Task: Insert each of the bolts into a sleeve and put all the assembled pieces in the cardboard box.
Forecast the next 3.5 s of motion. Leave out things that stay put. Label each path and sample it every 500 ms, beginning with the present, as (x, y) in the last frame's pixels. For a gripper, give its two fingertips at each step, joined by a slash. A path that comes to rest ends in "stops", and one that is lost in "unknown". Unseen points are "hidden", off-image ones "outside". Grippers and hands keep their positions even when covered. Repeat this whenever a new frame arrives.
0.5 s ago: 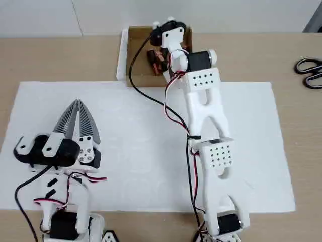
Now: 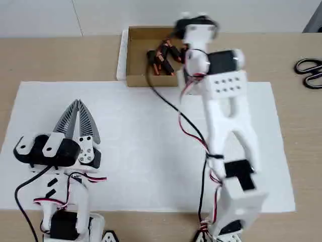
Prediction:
left gripper: (77, 100)/(80, 100) (83, 114)/(86, 114) (90, 128)/(93, 128) (95, 139)/(98, 139) (96, 140)/(99, 141) stops
right gripper: (189, 51)/(201, 50) (197, 84)/(206, 83) (205, 117)/(211, 115) (212, 143)/(216, 142) (221, 143)/(224, 143) (229, 144)/(232, 143) (232, 144)/(235, 144) (232, 144)/(235, 144)

